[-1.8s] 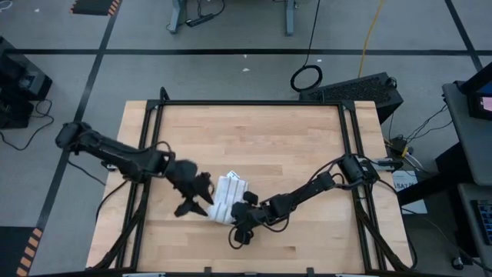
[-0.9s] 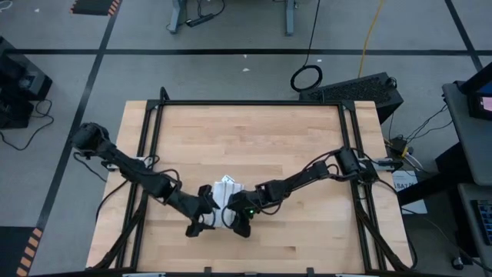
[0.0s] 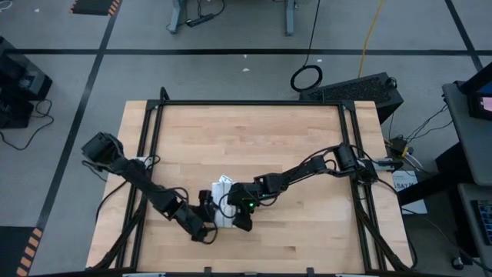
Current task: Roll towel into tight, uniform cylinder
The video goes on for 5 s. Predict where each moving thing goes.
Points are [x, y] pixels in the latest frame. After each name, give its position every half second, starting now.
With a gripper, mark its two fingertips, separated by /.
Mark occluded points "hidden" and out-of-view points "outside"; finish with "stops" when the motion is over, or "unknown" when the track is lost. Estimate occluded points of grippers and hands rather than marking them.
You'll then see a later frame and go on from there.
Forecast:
white striped towel: [225, 204] [225, 204] [225, 205] [225, 209] [225, 216] stops
robot's left gripper: [220, 209]/[217, 229] [220, 209]/[218, 226] [220, 213]/[218, 223] [217, 220]/[216, 229] [215, 226]/[213, 234] [215, 225]/[213, 233] [216, 223]/[215, 231] stops
robot's right gripper: [234, 224]/[235, 219] [234, 224]/[235, 217] [247, 223]/[246, 207] [236, 239]/[238, 221] [235, 238]/[236, 220] [235, 240]/[235, 221] [233, 237]/[233, 215] [236, 239]/[236, 218] [240, 233]/[240, 211] [236, 237]/[236, 215] [235, 235]/[235, 216]

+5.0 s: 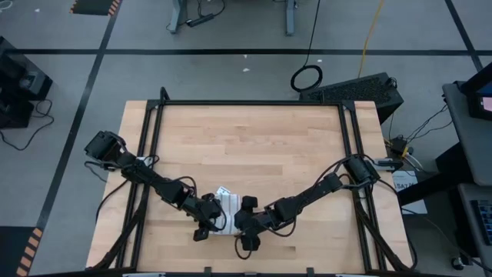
white striped towel: [224, 214] [224, 214] [223, 214] [224, 213] [227, 209] [229, 206] [230, 207] [231, 207] [233, 207] [230, 211] [228, 213]
robot's left gripper: [217, 222]/[216, 230] [218, 222]/[217, 230] [211, 214]/[211, 226] [210, 215]/[207, 232] [217, 213]/[215, 231] [223, 203]/[222, 220] [223, 205]/[221, 225] [222, 205]/[222, 221] [222, 207]/[222, 220] [221, 214]/[218, 227] [220, 213]/[219, 224]
robot's right gripper: [235, 235]/[235, 216] [234, 232]/[234, 217] [234, 229]/[234, 220] [234, 228]/[234, 222] [235, 220]/[236, 216] [235, 216]/[237, 213] [235, 216]/[237, 213] [235, 216]/[237, 213] [240, 212]/[243, 201] [243, 226]/[243, 209] [237, 228]/[238, 210]

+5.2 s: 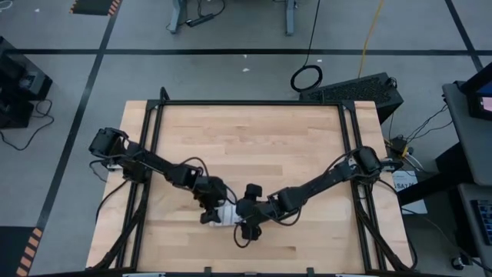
robot's left gripper: [219, 212]/[219, 222] [220, 210]/[220, 220] [219, 210]/[220, 220] [217, 205]/[217, 214] [217, 197]/[216, 207] [215, 204]/[216, 214] [204, 202]/[205, 208] [201, 205]/[203, 211] [209, 205]/[212, 210] [202, 214]/[203, 219] [208, 208]/[209, 214]
robot's right gripper: [236, 222]/[238, 205] [234, 223]/[236, 206] [232, 224]/[235, 207] [232, 224]/[235, 208] [232, 223]/[235, 206] [236, 219]/[238, 201] [249, 218]/[251, 205] [245, 215]/[245, 215] [243, 211]/[243, 211] [258, 210]/[258, 210] [247, 215]/[247, 215]

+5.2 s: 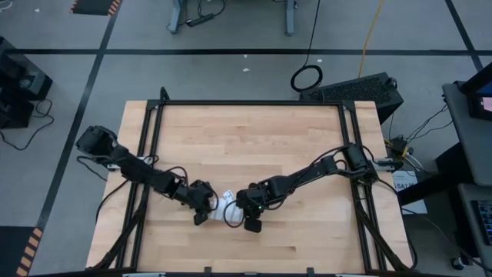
white striped towel: [228, 209] [229, 208] [230, 208] [229, 210] [228, 213] [228, 212] [229, 213] [230, 213] [233, 212] [239, 210] [241, 209]
robot's left gripper: [213, 206]/[213, 212] [206, 210]/[207, 215] [221, 201]/[220, 209] [223, 206]/[223, 210] [215, 210]/[215, 211] [216, 210]/[216, 211] [217, 214]/[217, 215] [202, 212]/[202, 213] [211, 219]/[210, 220] [222, 207]/[222, 209] [219, 208]/[218, 209]
robot's right gripper: [245, 215]/[245, 215] [255, 213]/[255, 213] [244, 215]/[244, 215] [227, 211]/[227, 211] [218, 211]/[218, 211] [221, 211]/[221, 211] [220, 209]/[220, 209] [240, 201]/[240, 201] [248, 210]/[248, 210] [246, 209]/[246, 209] [272, 216]/[272, 216]

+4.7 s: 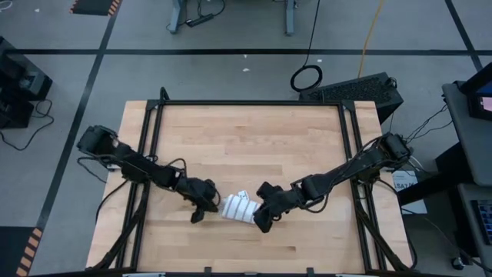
robot's left gripper: [218, 211]/[218, 212] [219, 205]/[219, 206] [224, 205]/[224, 207] [220, 205]/[220, 206] [215, 195]/[214, 196] [213, 188]/[212, 190] [211, 190]/[211, 190] [204, 199]/[204, 200] [199, 204]/[199, 204] [199, 204]/[199, 204] [201, 191]/[201, 191]
robot's right gripper: [253, 214]/[253, 214] [269, 219]/[269, 219] [261, 210]/[261, 210] [258, 200]/[258, 200] [257, 189]/[257, 189] [261, 185]/[261, 185] [261, 188]/[261, 188] [263, 191]/[263, 191] [265, 194]/[265, 194] [277, 196]/[277, 196] [292, 190]/[292, 190]

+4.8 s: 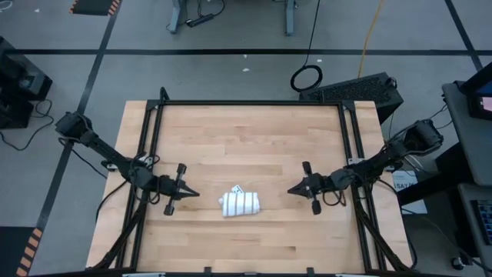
robot's left gripper: [199, 197]/[199, 197] [203, 184]/[203, 184] [201, 179]/[201, 179] [199, 176]/[199, 177] [196, 170]/[196, 170] stops
robot's right gripper: [287, 192]/[287, 192] [294, 189]/[294, 189] [302, 188]/[302, 188] [308, 188]/[308, 188] [310, 183]/[310, 183] [309, 174]/[309, 174] [309, 173]/[309, 173] [310, 170]/[310, 170] stops

